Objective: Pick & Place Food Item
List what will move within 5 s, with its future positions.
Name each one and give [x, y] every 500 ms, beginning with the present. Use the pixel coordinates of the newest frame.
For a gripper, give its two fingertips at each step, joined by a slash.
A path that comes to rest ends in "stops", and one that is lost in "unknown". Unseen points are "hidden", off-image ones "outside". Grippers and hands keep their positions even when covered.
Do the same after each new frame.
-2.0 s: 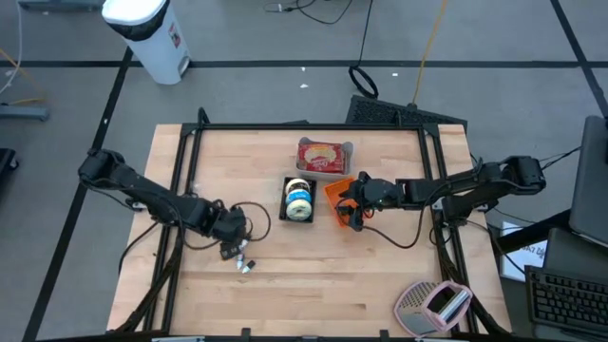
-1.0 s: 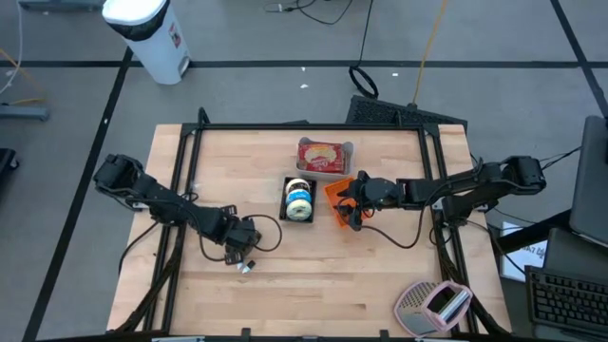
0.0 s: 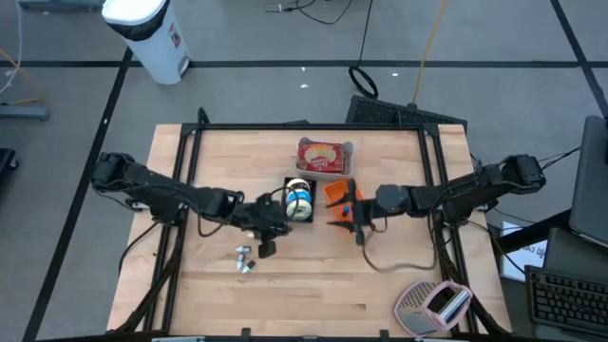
small white bottle with purple cap: [288, 229] [294, 231] [296, 232] [296, 233] [303, 228] [320, 214] [345, 198] stops
robot's left gripper: [286, 228]/[286, 232] [298, 232]/[298, 237] [298, 232]/[298, 237] [297, 234]/[297, 238] [296, 219]/[295, 228] [287, 203]/[287, 215] [276, 200]/[279, 211] [266, 203]/[271, 212] [260, 224]/[262, 235] [256, 231]/[257, 241] [255, 233]/[256, 240]
robot's right gripper: [325, 220]/[323, 206] [307, 235]/[305, 222] [292, 242]/[290, 230] [291, 239]/[290, 234] [291, 237]/[290, 233] [312, 216]/[312, 212] [344, 194]/[345, 191] [348, 195]/[350, 188] [348, 209]/[351, 192] [351, 214]/[352, 197] [351, 215]/[352, 198]

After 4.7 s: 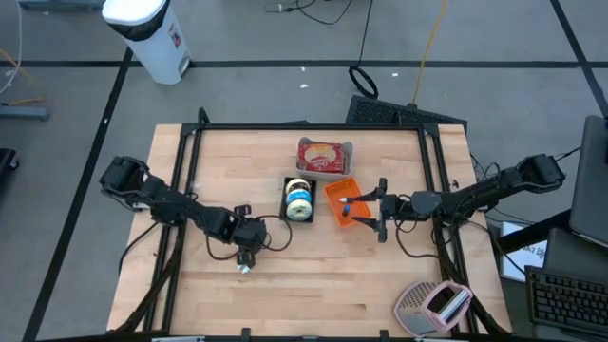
small white bottle with dark cap: hidden hidden hidden [300, 204] [302, 202] [303, 199] [305, 199] [308, 196] [311, 193] [323, 197] [341, 205]
robot's left gripper: [255, 231]/[256, 241] [255, 235]/[255, 238] [284, 212]/[284, 216] [300, 197]/[300, 200] [300, 195]/[299, 198] [301, 196]/[300, 199] [302, 197]/[302, 201] [303, 198]/[302, 202] [301, 200]/[304, 214] [270, 209]/[274, 224] [260, 233]/[261, 245]
robot's right gripper: [351, 215]/[352, 198] [351, 215]/[352, 198] [352, 211]/[352, 196] [329, 202]/[334, 190] [302, 202]/[307, 189] [298, 200]/[302, 188] [299, 200]/[301, 192] [299, 197]/[300, 195] [301, 195]/[302, 192] [343, 191]/[344, 189] [346, 197]/[349, 191]

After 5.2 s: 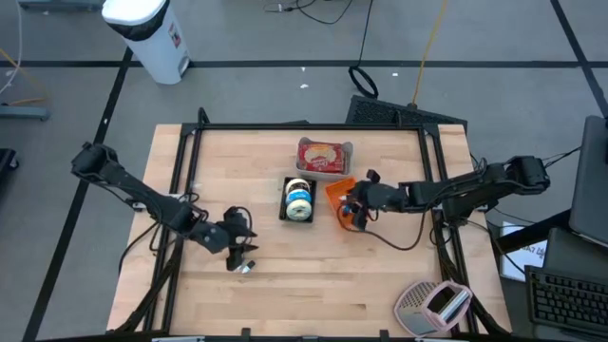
robot's left gripper: [258, 237]/[259, 247] [238, 244]/[239, 250] [241, 244]/[241, 250] [244, 243]/[244, 249] [258, 223]/[258, 228] [254, 194]/[256, 199] [227, 176]/[231, 180] [232, 185]/[235, 189] [227, 191]/[232, 193] [223, 195]/[228, 195] [226, 199]/[231, 198]
robot's right gripper: [339, 200]/[343, 190] [330, 212]/[332, 198] [331, 214]/[332, 200] [331, 214]/[332, 200] [330, 213]/[332, 199] [320, 207]/[323, 194] [320, 198]/[323, 186] [320, 199]/[323, 186] [320, 204]/[322, 191] stops

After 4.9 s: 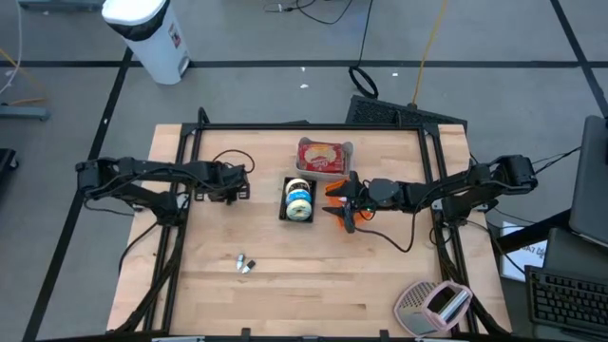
small white bottle with dark cap: hidden hidden hidden hidden [300, 206] [305, 207] [308, 208] [305, 207] [330, 204] [345, 199] [341, 195]
robot's left gripper: [226, 198]/[231, 197] [227, 204]/[232, 204] [248, 202]/[250, 203] [276, 192]/[277, 194] [297, 202]/[297, 205] [309, 207]/[309, 211] [309, 209]/[309, 212] [309, 203]/[310, 213] [289, 190]/[292, 209] [277, 203]/[282, 216] [271, 217]/[274, 229]
robot's right gripper: [320, 204]/[322, 191] [320, 209]/[321, 196] [322, 211]/[323, 198] [320, 214]/[320, 200] [317, 207]/[318, 193] [299, 215]/[300, 201] [298, 214]/[299, 204] [298, 213]/[299, 209] [321, 207]/[321, 203] [347, 202]/[348, 199] [342, 205]/[348, 193]

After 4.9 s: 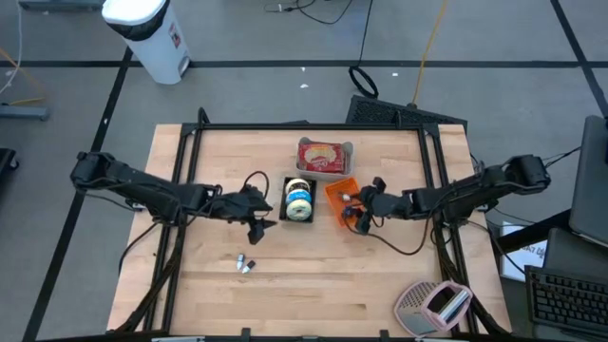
small white bottle with blue cap: [240, 261] hidden hidden hidden hidden [296, 245] [296, 248] [295, 249] [298, 245] [299, 245] [302, 250]
robot's left gripper: [274, 209]/[278, 222] [241, 245]/[247, 255] [234, 255]/[241, 263] [230, 255]/[237, 261] [250, 245]/[252, 247] [295, 245]/[295, 247] [298, 250]/[298, 252] [297, 250]/[296, 252] [300, 246]/[300, 248] [302, 244]/[302, 246] [303, 241]/[303, 245]
robot's right gripper: [343, 205]/[348, 195] [345, 198]/[350, 184] [345, 196]/[350, 182] [345, 198]/[349, 184] [343, 208]/[345, 193] [326, 238]/[324, 222] [300, 247]/[297, 232] [303, 258]/[299, 244] [301, 254]/[297, 239] [299, 251]/[296, 241] [299, 251]/[298, 247]

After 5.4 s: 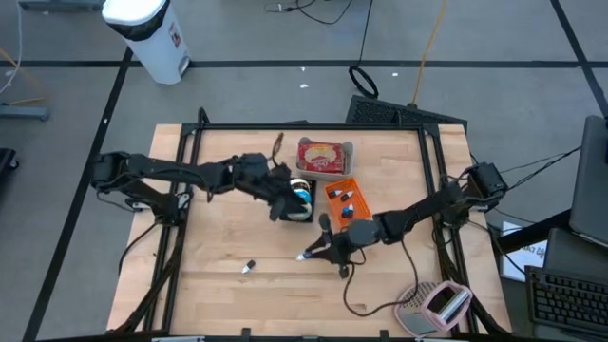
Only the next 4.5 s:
small white bottle with blue cap: [304, 256] [340, 210] [347, 203] stops
small white bottle with black cap: [249, 267] [249, 267] [249, 267] [249, 267] hidden hidden [288, 254] [300, 248] [307, 243] [307, 242]
robot's left gripper: [307, 208]/[307, 215] [285, 201]/[287, 211] [269, 215]/[273, 221] [265, 247]/[265, 257] [246, 267]/[250, 279] [245, 261]/[250, 270] [256, 259]/[258, 261] [303, 250]/[303, 252] [305, 247]/[305, 250] [304, 244]/[304, 247]
robot's right gripper: [303, 255]/[302, 251] [340, 205]/[341, 202] [348, 200]/[350, 193] [346, 205]/[350, 190] [344, 206]/[348, 190] [344, 210]/[347, 195] [343, 216]/[344, 199] [330, 239]/[329, 222] [305, 247]/[304, 230] [304, 249]/[302, 235]

